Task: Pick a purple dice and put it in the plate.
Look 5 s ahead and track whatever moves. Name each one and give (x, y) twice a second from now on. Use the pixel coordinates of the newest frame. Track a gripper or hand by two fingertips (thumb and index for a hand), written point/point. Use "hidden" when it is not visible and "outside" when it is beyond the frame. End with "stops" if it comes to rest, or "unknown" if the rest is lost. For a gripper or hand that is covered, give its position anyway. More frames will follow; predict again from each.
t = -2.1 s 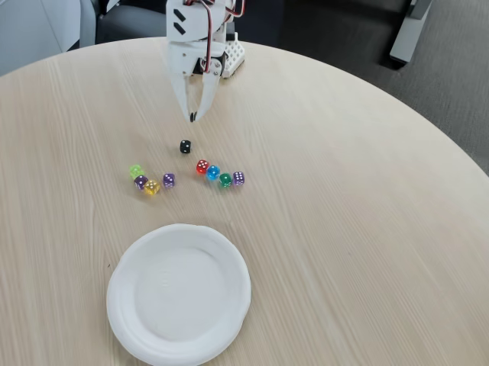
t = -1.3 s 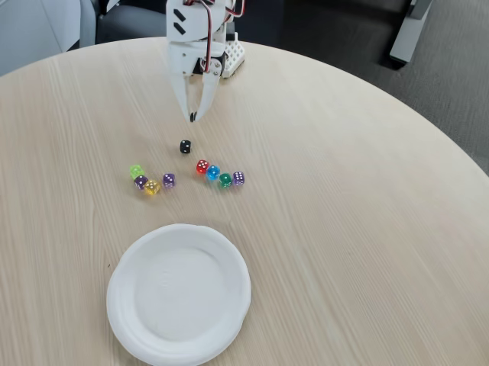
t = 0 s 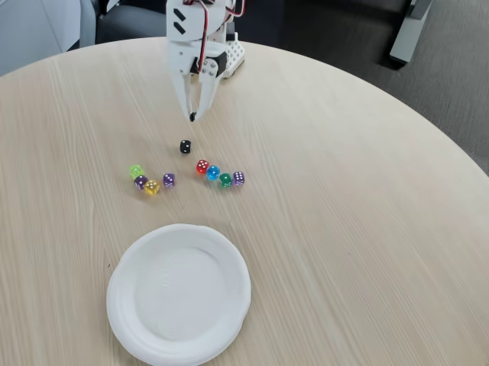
translucent purple die: (169, 180) (169, 180) (169, 180) (169, 180) (169, 180) (169, 180) (169, 180) (169, 180) (169, 180) (169, 180) (155, 178)
human hand: outside outside outside outside outside outside (437, 364)/(402, 364) (443, 364)/(407, 364) (446, 364)/(412, 364) (451, 361)/(415, 360) (455, 357)/(419, 358)
gripper: (199, 118)/(199, 118) (197, 113)/(197, 113) (192, 129)/(192, 129) (193, 135)/(193, 135) (193, 144)/(192, 144) (188, 169)/(188, 168) (185, 186)/(182, 181) (184, 188)/(181, 180) (184, 188)/(182, 179) (181, 188)/(180, 179) (148, 181)/(149, 171)

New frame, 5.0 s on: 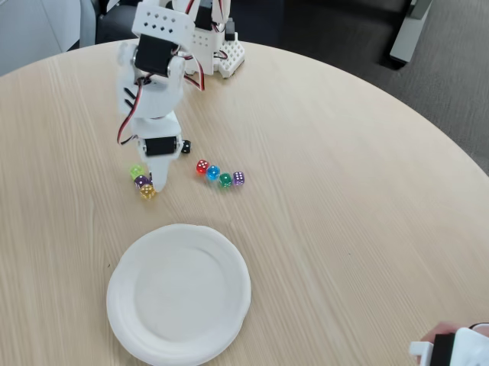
translucent purple die: (155, 178) (154, 178) (136, 170) (131, 164) (206, 165) (207, 172) (207, 192) (207, 212) (203, 229) (180, 233) (163, 236)
dark purple die: (141, 182) (141, 182) (131, 183) stops
lime green die: (137, 172) (137, 172) (129, 171) stops
human hand: (455, 357)/(419, 358) (457, 358)/(421, 358) (469, 358)/(439, 358) (470, 364)/(439, 364) outside outside outside outside (391, 361)/(358, 364) (390, 359)/(359, 364) (387, 359)/(357, 364)
gripper: (148, 181)/(149, 171) (148, 180)/(148, 176) (137, 177)/(138, 173) (129, 168)/(129, 165) (207, 170)/(206, 167) (210, 173)/(208, 171) (212, 197)/(210, 194) (211, 217)/(208, 214) (211, 233)/(207, 231) (174, 239)/(170, 237) (168, 238)/(164, 236)

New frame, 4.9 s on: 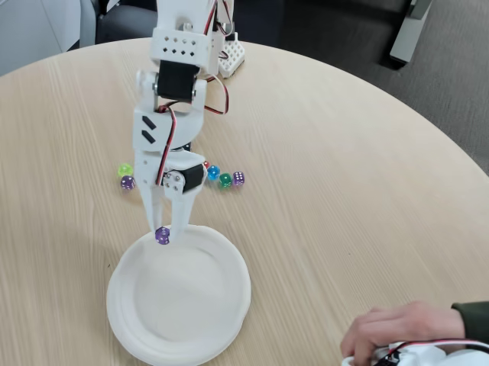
translucent purple die: (163, 236) (166, 236) (206, 238) (196, 267) (192, 279) stops
human hand: (390, 357)/(361, 364) (378, 364)/(340, 364) (382, 364)/(342, 364) (382, 364)/(346, 364) outside outside outside outside outside outside outside
gripper: (166, 238)/(162, 236) (169, 239)/(165, 236) (210, 241)/(206, 239) (210, 242)/(199, 236) (209, 237)/(209, 237) (211, 180)/(211, 180) (217, 52)/(217, 52) (217, 87)/(217, 87) (214, 121)/(214, 121) (214, 126)/(214, 126) (214, 121)/(214, 121)

